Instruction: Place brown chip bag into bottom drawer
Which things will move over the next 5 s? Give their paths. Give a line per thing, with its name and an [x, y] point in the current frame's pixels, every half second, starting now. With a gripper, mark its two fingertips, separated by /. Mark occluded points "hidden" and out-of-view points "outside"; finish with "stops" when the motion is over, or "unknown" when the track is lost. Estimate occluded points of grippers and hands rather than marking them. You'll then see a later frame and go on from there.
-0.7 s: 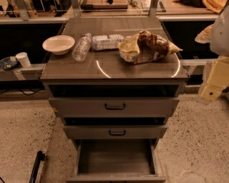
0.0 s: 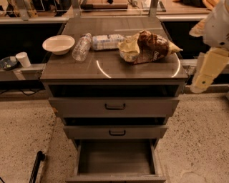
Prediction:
brown chip bag: [147, 48] [147, 48] [147, 48] [147, 48] [147, 48] [147, 48] [147, 47] [145, 46] [147, 41] [153, 33] [157, 34]
robot gripper: [195, 90]/[190, 33] [185, 72]/[178, 24] [181, 64]/[174, 20] [180, 61]/[173, 18] [176, 56]/[170, 15] [168, 58]/[166, 22] [158, 56]/[159, 30] [150, 53]/[153, 38] [153, 45]/[156, 36] [162, 36]/[165, 30] [169, 38]/[171, 31]

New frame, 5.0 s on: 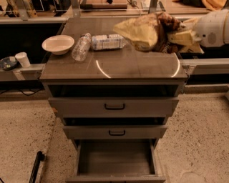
brown chip bag: [157, 34] [144, 59] [138, 70] [132, 85] [117, 117] [119, 131] [120, 145] [121, 154] [123, 154] [125, 153] [126, 151]
robot gripper: [169, 38]/[171, 31] [155, 61]/[158, 54] [149, 72]/[152, 65] [143, 86]/[146, 79] [132, 117]/[134, 110] [132, 131]/[134, 124] [132, 145]/[133, 139] [132, 154]/[133, 148] [131, 154]/[132, 149] [130, 153]/[131, 149] [131, 152]/[132, 148]

